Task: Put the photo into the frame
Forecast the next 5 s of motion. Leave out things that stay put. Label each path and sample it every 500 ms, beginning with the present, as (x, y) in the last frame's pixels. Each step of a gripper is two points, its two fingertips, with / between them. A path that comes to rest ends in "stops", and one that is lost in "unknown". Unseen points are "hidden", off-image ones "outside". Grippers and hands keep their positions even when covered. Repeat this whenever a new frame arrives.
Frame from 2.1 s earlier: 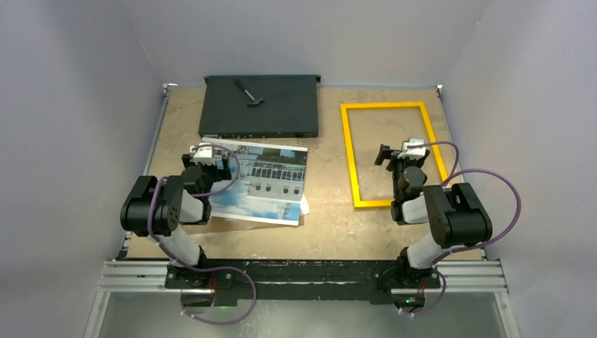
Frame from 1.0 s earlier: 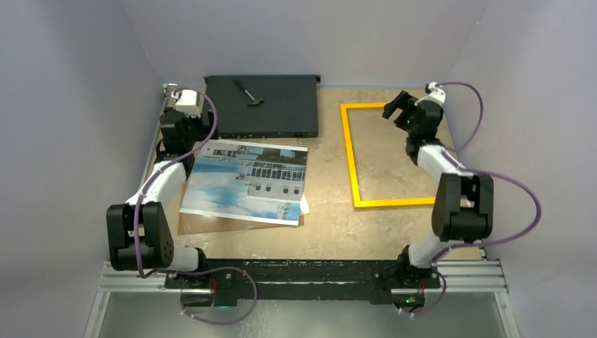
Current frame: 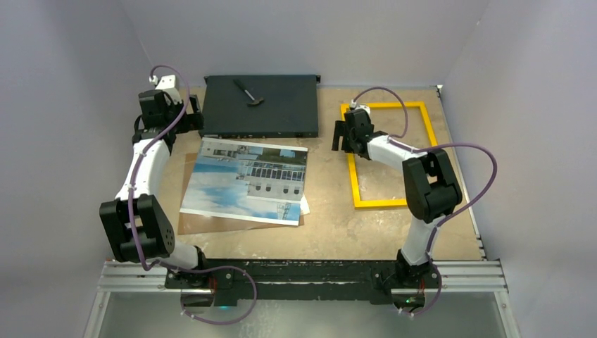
yellow wooden picture frame: (393, 153) (393, 154) (389, 159) (364, 135) (358, 131) (353, 127) (356, 126) (371, 127) (379, 128) (383, 129) (384, 133)
robot's left gripper: (175, 122)/(202, 118) (179, 128)/(206, 124) (193, 132)/(219, 131) (217, 138)/(242, 140) (249, 144)/(273, 148) (254, 138)/(277, 143) (259, 127)/(283, 132) stops
robot's right gripper: (338, 145)/(359, 147) (342, 156)/(355, 157) (345, 158)/(349, 158) (327, 124)/(331, 125) (332, 106)/(335, 108) (335, 101)/(335, 104) (360, 96)/(360, 101) (391, 95)/(391, 105) (406, 96)/(411, 110) (408, 97)/(414, 112) (408, 102)/(412, 116)

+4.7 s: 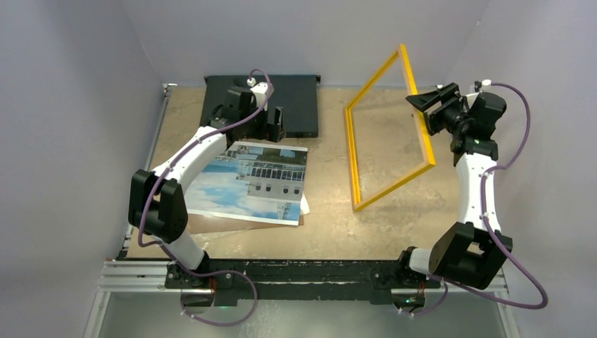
yellow wooden picture frame: (385, 131) (383, 136) (377, 145) (371, 156) (369, 162) (369, 163) (369, 165) (371, 166) (376, 170) (378, 177) (372, 179)
robot's left gripper: (261, 129)/(285, 134) (262, 129)/(286, 135) (265, 134)/(289, 141) (302, 159)/(317, 171) (306, 167)/(315, 174) (309, 182)/(316, 188) (292, 148)/(305, 157) (226, 111)/(250, 120) (194, 118)/(220, 120) (194, 127)/(220, 130) (187, 133)/(213, 136)
robot's right gripper: (409, 98)/(414, 113) (411, 110)/(415, 119) (409, 149)/(414, 155) (410, 161)/(417, 169) (406, 164)/(415, 175) (359, 142)/(372, 152) (328, 130)/(339, 135) (329, 137)/(334, 138) (331, 148)/(334, 148) (328, 160)/(331, 161) (318, 161)/(334, 162)

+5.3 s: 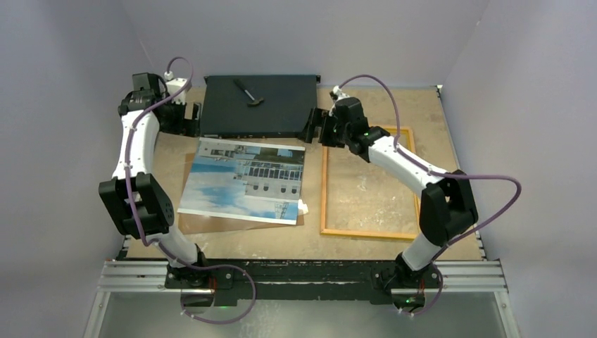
clear glazing sheet: (246, 186) (246, 186) (246, 186) (246, 186) (245, 186) (243, 185) (242, 184) (243, 183) (244, 186) (246, 185) (254, 174)
robot's left gripper: (172, 130)/(199, 134) (160, 159)/(185, 162) (160, 181)/(183, 186) (165, 183)/(184, 187) (180, 182)/(186, 184) (181, 182)/(185, 183) (182, 182)/(186, 183) (183, 182)/(186, 183) (184, 182)/(187, 183) (184, 183)/(188, 184) (183, 169)/(192, 171)
robot's right gripper: (301, 137)/(323, 140) (275, 165)/(299, 162) (280, 195)/(304, 192) (280, 198)/(304, 197) (280, 195)/(301, 198) (275, 186)/(293, 190) (277, 197)/(286, 199) (288, 191)/(291, 192) (288, 196)/(290, 197) (291, 201)/(291, 201) (303, 170)/(303, 170)

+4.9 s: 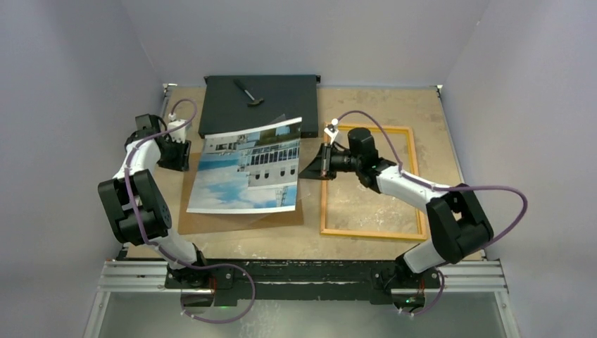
photo of building and sky: (247, 172) (249, 169) (233, 181) (231, 184) stops
clear glazing sheet: (250, 176) (264, 166) (290, 152) (305, 134) (322, 113) (310, 131) (308, 137) (307, 140) stops
robot's left gripper: (179, 167)/(188, 169) (190, 182)/(199, 184) (189, 173)/(204, 177) (203, 138)/(224, 146) (249, 107)/(258, 124) (253, 117)/(257, 142) (258, 138)/(257, 155) (263, 146)/(259, 169) (249, 117)/(258, 141) (256, 142)/(262, 163) (266, 144)/(269, 157)
robot's right gripper: (299, 176)/(299, 176) (318, 158)/(318, 158) (346, 133)/(346, 133) (363, 105)/(363, 105) (360, 90)/(360, 90) (344, 98)/(344, 98) (341, 98)/(341, 98) stops

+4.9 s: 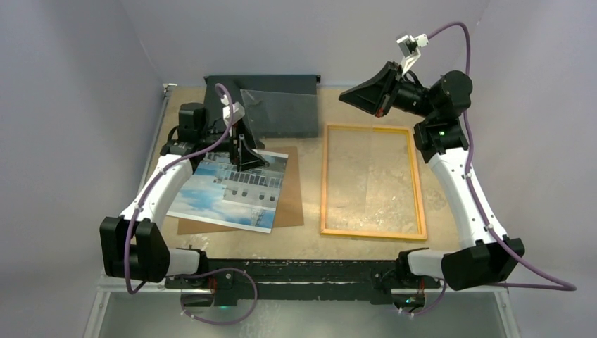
clear glazing sheet: (306, 143) (303, 144) (304, 151) (305, 155) (305, 156) (304, 157) (305, 150) (313, 144) (353, 166) (365, 177) (367, 177)
robot's left gripper: (265, 145)/(269, 162) (267, 145)/(267, 146) (266, 150)/(267, 151) (266, 154)/(266, 155) (266, 155)/(266, 156) (266, 154)/(266, 155) (265, 142)/(265, 143) (256, 138)/(269, 148) (273, 155)/(285, 172) (286, 171)/(295, 189) (299, 177)/(306, 196)
robot's right gripper: (341, 95)/(341, 95) (341, 93)/(341, 93) (343, 119)/(350, 111) (346, 139)/(357, 130) (343, 159)/(352, 154) (342, 157)/(348, 153) (344, 162)/(345, 160) (349, 133)/(349, 133) (377, 147)/(377, 147) (399, 153)/(399, 153) (397, 154)/(397, 154)

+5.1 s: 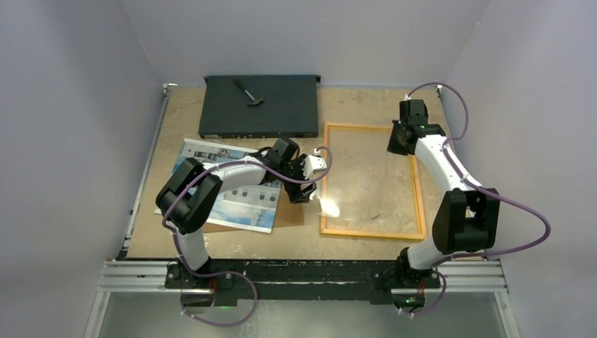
clear glazing sheet: (368, 177) (369, 180) (370, 182) (371, 180) (372, 168) (378, 164) (377, 164) (374, 164) (370, 162) (368, 172) (369, 177)
robot's left gripper: (304, 181)/(309, 200) (308, 186)/(313, 204) (308, 189)/(312, 206) (308, 187)/(313, 206) (310, 160)/(322, 178) (319, 170)/(330, 183) (325, 165)/(330, 173) (324, 159)/(329, 166) (314, 138)/(327, 154) (285, 125)/(301, 142) (286, 144)/(299, 159)
robot's right gripper: (394, 151)/(394, 151) (388, 167)/(391, 168) (372, 173)/(378, 178) (372, 178)/(372, 178) (404, 136)/(404, 136) (416, 134)/(416, 134) (414, 135)/(414, 135) (405, 140)/(405, 140) (397, 135)/(397, 135) (383, 159)/(383, 159) (392, 170)/(392, 170)

